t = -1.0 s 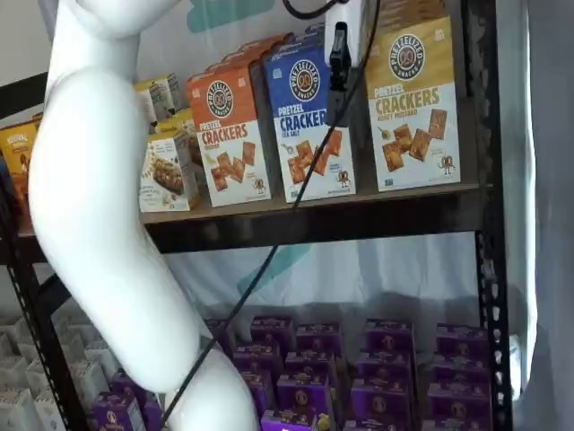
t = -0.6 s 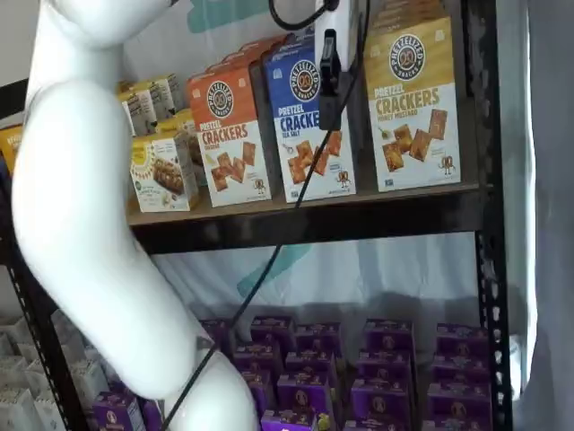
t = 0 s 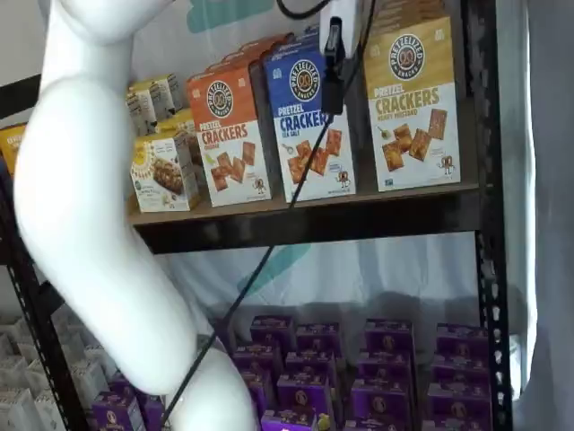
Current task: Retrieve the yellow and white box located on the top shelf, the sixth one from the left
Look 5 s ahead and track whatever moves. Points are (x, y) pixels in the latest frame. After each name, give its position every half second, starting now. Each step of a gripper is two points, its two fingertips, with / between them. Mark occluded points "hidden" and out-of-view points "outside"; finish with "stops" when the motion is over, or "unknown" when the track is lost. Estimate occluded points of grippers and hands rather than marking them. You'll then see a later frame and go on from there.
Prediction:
gripper: (332, 107)/(343, 77) (330, 82)/(344, 41) (350, 61)/(362, 10) (366, 53)/(375, 3) (372, 55)/(379, 8) (379, 54)/(384, 10) (385, 59)/(388, 17) (389, 59)/(390, 19) (388, 65)/(390, 29) (389, 66)/(390, 34) (390, 64)/(392, 35)

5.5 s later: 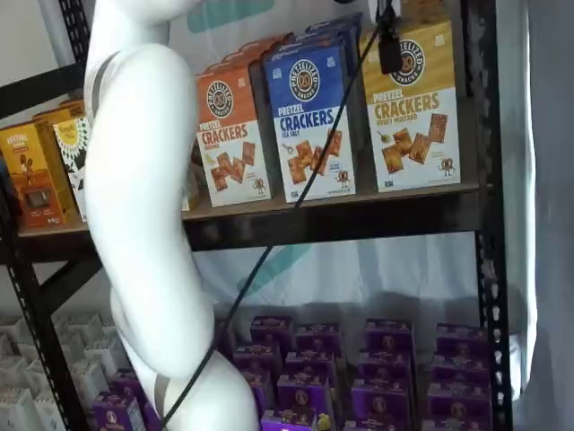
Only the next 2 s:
yellow and white pretzel crackers box: (413, 108) (413, 108) (412, 109) (407, 110) (396, 113)
gripper: (392, 68)/(394, 39) (392, 72)/(393, 43) (391, 71)/(392, 46) (385, 68)/(387, 45) (375, 65)/(378, 42)

